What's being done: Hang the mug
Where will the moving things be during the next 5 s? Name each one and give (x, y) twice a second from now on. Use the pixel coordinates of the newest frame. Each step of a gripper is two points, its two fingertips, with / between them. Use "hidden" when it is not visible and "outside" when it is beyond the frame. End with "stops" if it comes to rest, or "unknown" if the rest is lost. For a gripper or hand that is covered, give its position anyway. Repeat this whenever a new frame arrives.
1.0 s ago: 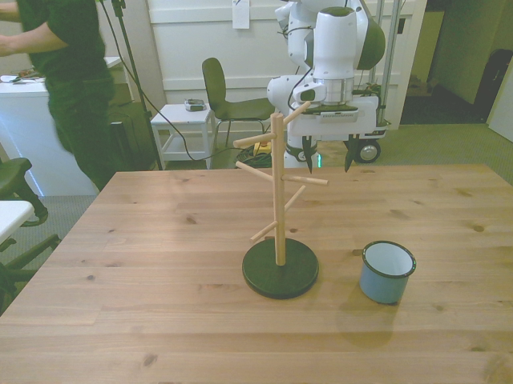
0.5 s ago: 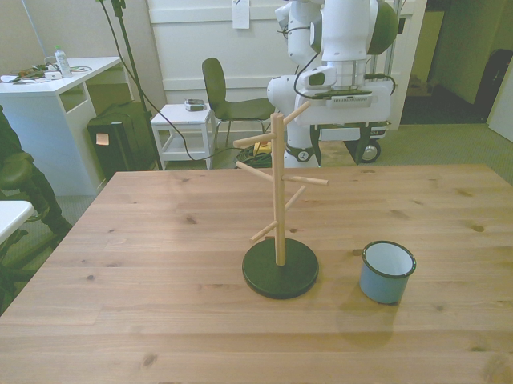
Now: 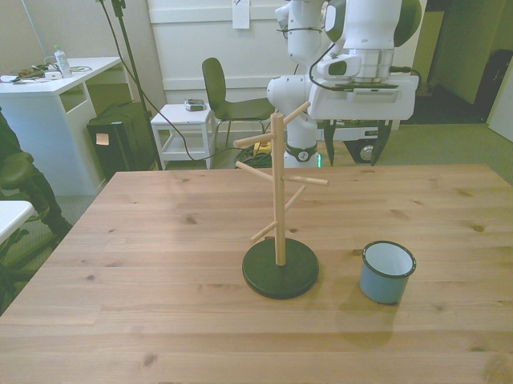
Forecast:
blue enamel mug: (387, 272) (387, 272) (387, 272) (387, 272) (387, 272) (387, 272) (387, 272) (387, 272) (388, 273) (395, 277) (393, 259)
robot gripper: (332, 166)/(373, 166) (351, 170)/(396, 169) (380, 203)/(427, 202) (395, 229)/(442, 229) (390, 247)/(436, 248) (387, 259)/(434, 260) (391, 270)/(438, 271) (399, 278)/(438, 279) (404, 281)/(426, 283) (413, 282)/(418, 282) (412, 262)/(417, 262)

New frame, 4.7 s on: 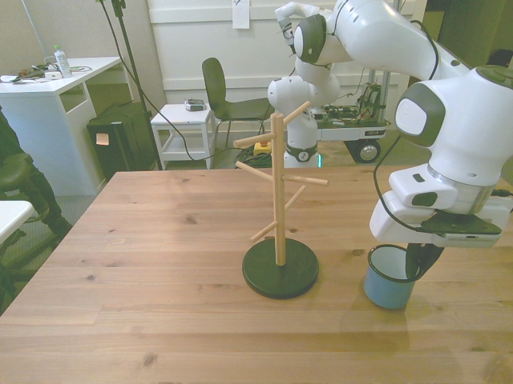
blue enamel mug: (392, 277) (394, 247) (395, 217) (364, 180) (351, 185) (342, 188) (328, 192) (315, 195) (310, 200) (301, 204) (296, 210)
robot gripper: (410, 281)/(415, 281) (413, 249)/(418, 250) (415, 218)/(422, 218) (383, 184)/(389, 185) (371, 189)/(377, 190) (365, 193)/(372, 194) (351, 196)/(358, 197) (338, 200)/(347, 201) (332, 206)/(341, 206) (323, 211)/(331, 212) (313, 205)/(333, 207)

